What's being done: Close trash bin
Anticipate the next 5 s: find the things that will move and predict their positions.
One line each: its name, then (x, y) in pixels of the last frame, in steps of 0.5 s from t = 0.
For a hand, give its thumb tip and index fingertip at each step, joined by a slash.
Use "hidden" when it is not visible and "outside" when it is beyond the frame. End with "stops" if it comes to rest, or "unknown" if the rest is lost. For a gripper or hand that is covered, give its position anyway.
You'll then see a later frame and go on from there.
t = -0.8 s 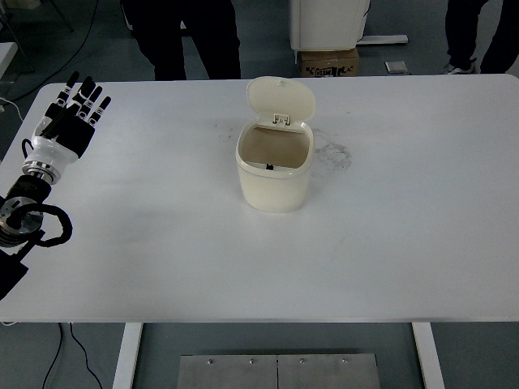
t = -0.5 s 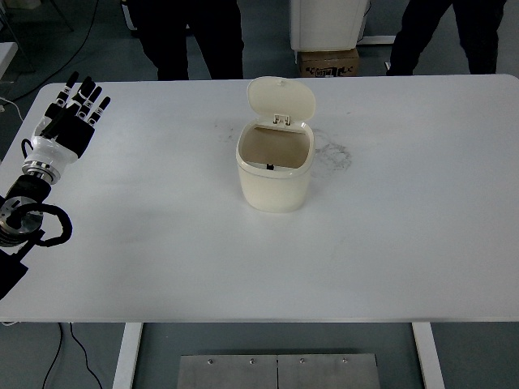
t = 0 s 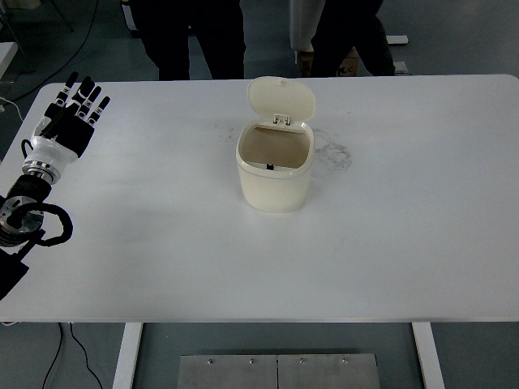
cream trash bin lid: (281, 99) (281, 99) (281, 99) (281, 99) (281, 99) (281, 99) (281, 99) (281, 99) (281, 103) (280, 109) (278, 119)
black and white robot hand: (90, 79)/(76, 72) (86, 81)/(73, 72) (62, 68)/(64, 37) (166, 71)/(174, 17) (231, 86)/(253, 17) (235, 110)/(275, 41) (238, 116)/(284, 49) (243, 123)/(291, 57) (252, 138)/(305, 74) (258, 152)/(313, 90) (254, 167)/(308, 109)

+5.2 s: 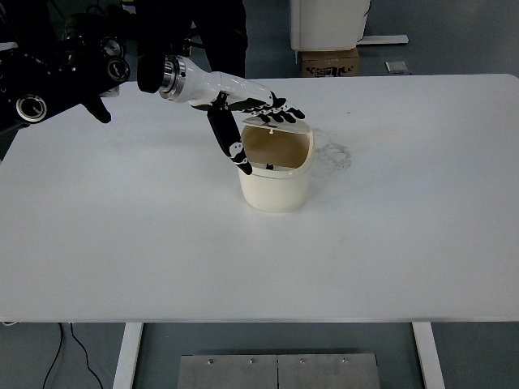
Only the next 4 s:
cream trash bin lid: (277, 124) (276, 133) (275, 141) stops
black and white robot hand: (251, 173)/(304, 117) (254, 188)/(310, 133) (253, 202)/(310, 149) (251, 208)/(308, 156) (252, 209)/(308, 157) (258, 184)/(313, 128) (253, 119)/(284, 59) (187, 59)/(209, 12) (122, 50)/(127, 19)

